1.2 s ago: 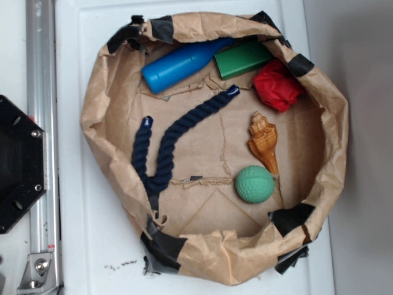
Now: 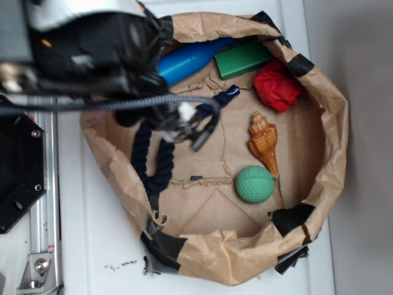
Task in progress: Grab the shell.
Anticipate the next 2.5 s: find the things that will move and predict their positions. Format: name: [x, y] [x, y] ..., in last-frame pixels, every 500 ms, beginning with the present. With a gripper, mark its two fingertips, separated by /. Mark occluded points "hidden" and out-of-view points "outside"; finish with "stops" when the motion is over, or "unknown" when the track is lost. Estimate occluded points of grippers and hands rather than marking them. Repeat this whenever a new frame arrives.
orange-brown conch shell: [263, 141] [263, 141] [263, 141] [258, 139] [249, 137] [236, 130]
green dimpled ball: [254, 184] [254, 184] [254, 184] [252, 186] [247, 189] [273, 224]
black robot gripper: [126, 117]/[172, 103] [193, 118]/[239, 115] [231, 125]/[278, 125] [235, 130]/[276, 130] [233, 133]/[264, 132] [223, 122]/[253, 120]

